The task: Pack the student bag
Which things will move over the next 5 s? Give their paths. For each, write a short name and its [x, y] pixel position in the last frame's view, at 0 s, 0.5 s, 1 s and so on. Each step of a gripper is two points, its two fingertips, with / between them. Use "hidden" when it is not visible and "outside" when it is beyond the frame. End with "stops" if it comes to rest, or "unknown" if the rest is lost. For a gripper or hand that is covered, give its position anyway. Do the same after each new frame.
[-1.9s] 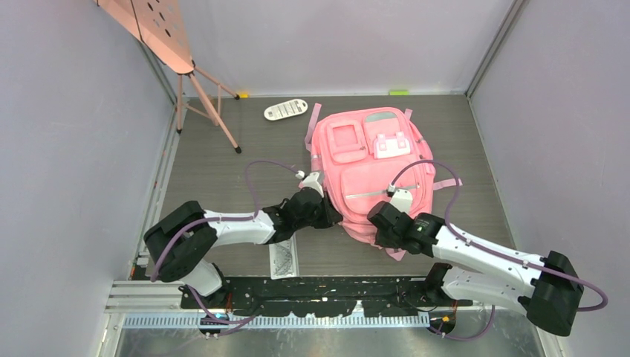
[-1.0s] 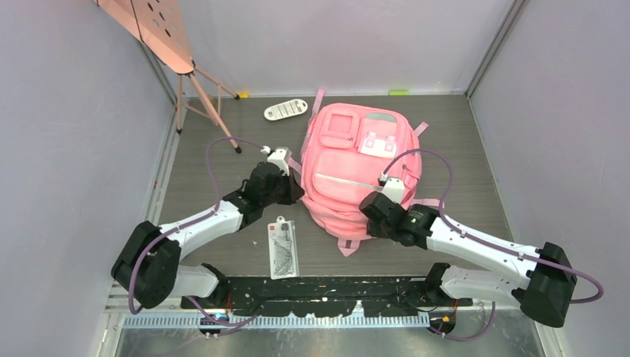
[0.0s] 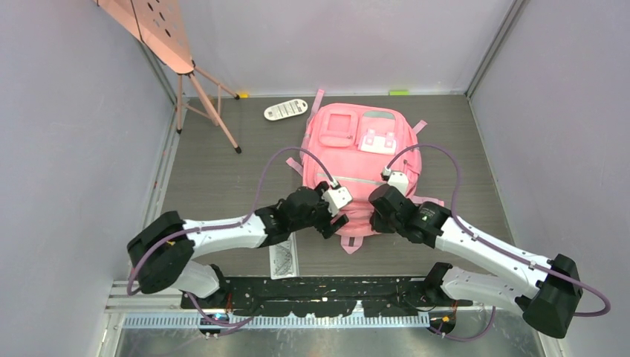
pink backpack: [360, 170] [362, 169] [361, 168] [349, 171] [332, 176] [333, 180] stops
robot's left gripper: [331, 200]/[343, 221] [357, 205]/[364, 220] [356, 210]/[356, 211] [332, 207]/[332, 208] [299, 211]/[300, 212] [310, 205]/[325, 222] [358, 210]/[371, 234] [362, 217]/[363, 218] [351, 220]/[352, 221] [339, 216]/[350, 231] [309, 189]/[335, 206]
robot's right gripper: [374, 221]/[374, 221] [377, 221]/[378, 221] [376, 217]/[377, 217] [375, 215]/[376, 215] [381, 212]/[382, 212] [385, 211]/[385, 211] [386, 212]/[387, 212] [386, 212]/[387, 212] [391, 208]/[391, 208] [388, 203]/[397, 205] [380, 161]/[407, 170]

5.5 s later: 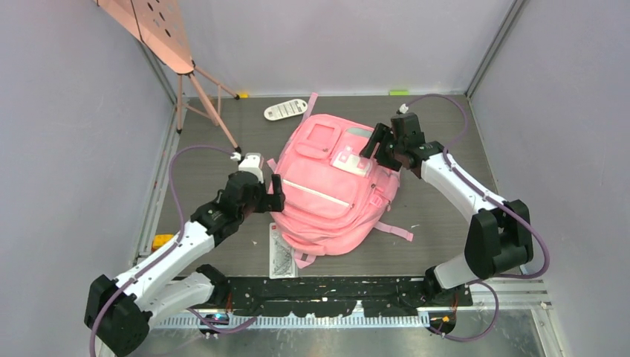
pink backpack: [335, 183] [341, 178] [355, 167] [359, 164] stops
clear ruler set packet: [283, 249] [287, 245] [295, 234] stops
robot's left gripper: [256, 194]/[284, 195] [283, 202]/[303, 202] [302, 165]/[323, 169] [286, 174]/[309, 175] [287, 193]/[306, 190] [292, 197]/[308, 193] [299, 196]/[306, 194] stops
robot's right gripper: [360, 154]/[378, 163] [375, 154]/[375, 155] [396, 166]/[411, 174] [375, 174]/[396, 179] [355, 182]/[377, 182] [359, 180]/[384, 177] [353, 184]/[373, 182] [354, 211]/[372, 209] [354, 191]/[380, 185] [349, 189]/[373, 182] [345, 208]/[368, 201]

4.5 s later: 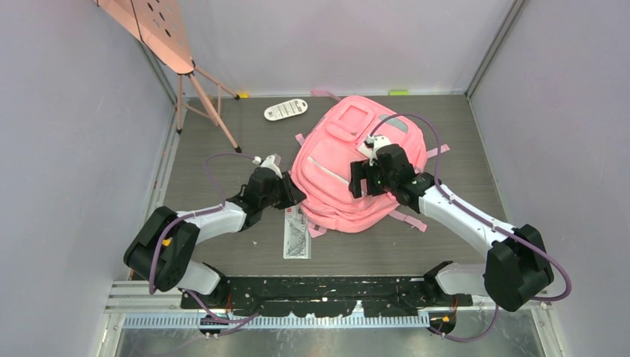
pink backpack: [359, 164] [359, 164] [359, 164] [359, 164] [359, 164] [361, 164] [371, 166] [373, 167] stops
robot's left gripper: [299, 196]/[304, 194] [298, 196]/[304, 194] [297, 196]/[303, 194] [298, 196]/[302, 195] [301, 196]/[302, 195] [302, 196]/[303, 196] [330, 206]/[331, 207] [343, 212]/[346, 212] [308, 189]/[320, 189] [311, 175]/[321, 173] [327, 172]/[327, 172]
robot's right gripper: [349, 189]/[373, 183] [345, 208]/[368, 201] [356, 206]/[372, 201] [359, 207]/[360, 206] [347, 209]/[349, 209] [329, 197]/[330, 196] [339, 187]/[340, 187] [354, 194]/[355, 194] [360, 194]/[361, 194] stops

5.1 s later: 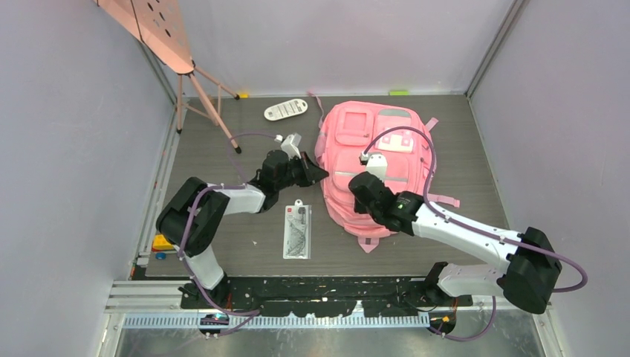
pink backpack: [376, 169] [378, 173] [376, 175] [375, 178] [371, 181] stops
robot's left gripper: [328, 173]/[328, 173] [334, 182]/[334, 182] [333, 186]/[334, 186] [334, 189]/[334, 189] [318, 194]/[325, 194] [268, 174]/[292, 171] [268, 129]/[291, 135] [271, 122]/[288, 137] [275, 110]/[286, 122] [283, 116]/[283, 117] [275, 129]/[275, 129]
robot's right gripper: [358, 197]/[360, 197] [348, 205]/[350, 204] [339, 194]/[341, 194] [340, 186]/[342, 186] [340, 166]/[372, 164] [392, 165]/[422, 173] [386, 169]/[415, 177] [385, 170]/[414, 178] [388, 168]/[416, 177] stops

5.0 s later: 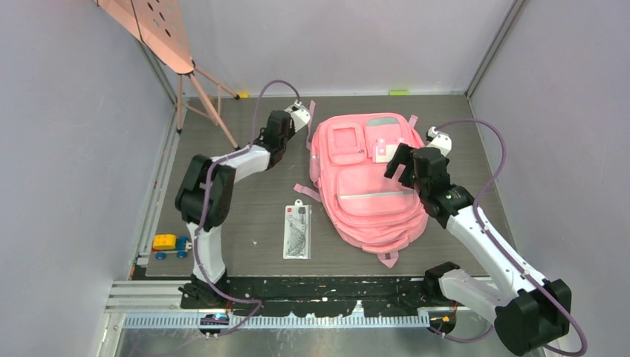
blue and white correction tape pack: hidden [296, 144] [321, 150] [328, 157] [333, 163] [339, 161] [389, 145] [424, 164] [430, 172] stops
robot's left gripper: [274, 129]/[275, 130] [286, 153]/[287, 153] [310, 163]/[311, 163] [314, 171]/[314, 172] [315, 175]/[315, 176] [319, 175]/[318, 179] [330, 185]/[344, 206] [352, 201]/[363, 230] [358, 201]/[365, 220] [362, 191]/[372, 216] [362, 191]/[372, 218]
robot's right gripper: [390, 165]/[418, 174] [366, 175]/[390, 176] [337, 183]/[350, 179] [324, 192]/[332, 182] [329, 186]/[332, 172] [331, 175]/[331, 172] [384, 153]/[390, 153] [422, 175]/[428, 176] [417, 181]/[423, 182] stops

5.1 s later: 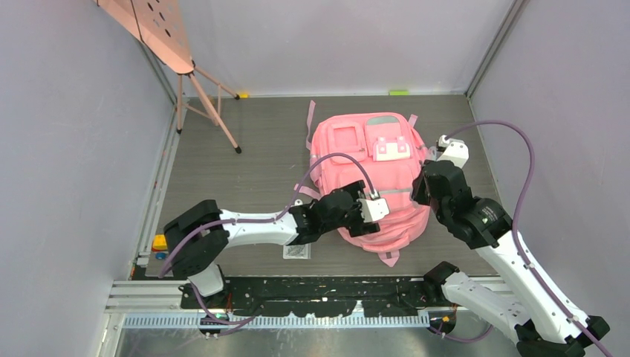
blue and white correction tape pack: [428, 174] [429, 176] [429, 183] [427, 185] [423, 187] [421, 188] [421, 188] [422, 190] [422, 203] [408, 207] [401, 198]
robot's left gripper: [361, 191]/[371, 219] [360, 187]/[369, 208] [359, 179]/[369, 201] [359, 179]/[368, 203] [359, 179]/[368, 206] [358, 176]/[368, 204] [358, 175]/[368, 203] [358, 173]/[367, 195] [363, 185]/[363, 187] [367, 182]/[368, 183] [371, 180]/[372, 182]
robot's right gripper: [416, 183]/[422, 184] [417, 185]/[423, 186] [420, 191]/[426, 192] [418, 192]/[424, 193] [414, 194]/[420, 195] [412, 195]/[419, 196] [413, 195]/[419, 197] [413, 195]/[419, 197] [412, 208]/[418, 211] [397, 208]/[400, 212] [389, 195]/[390, 199]

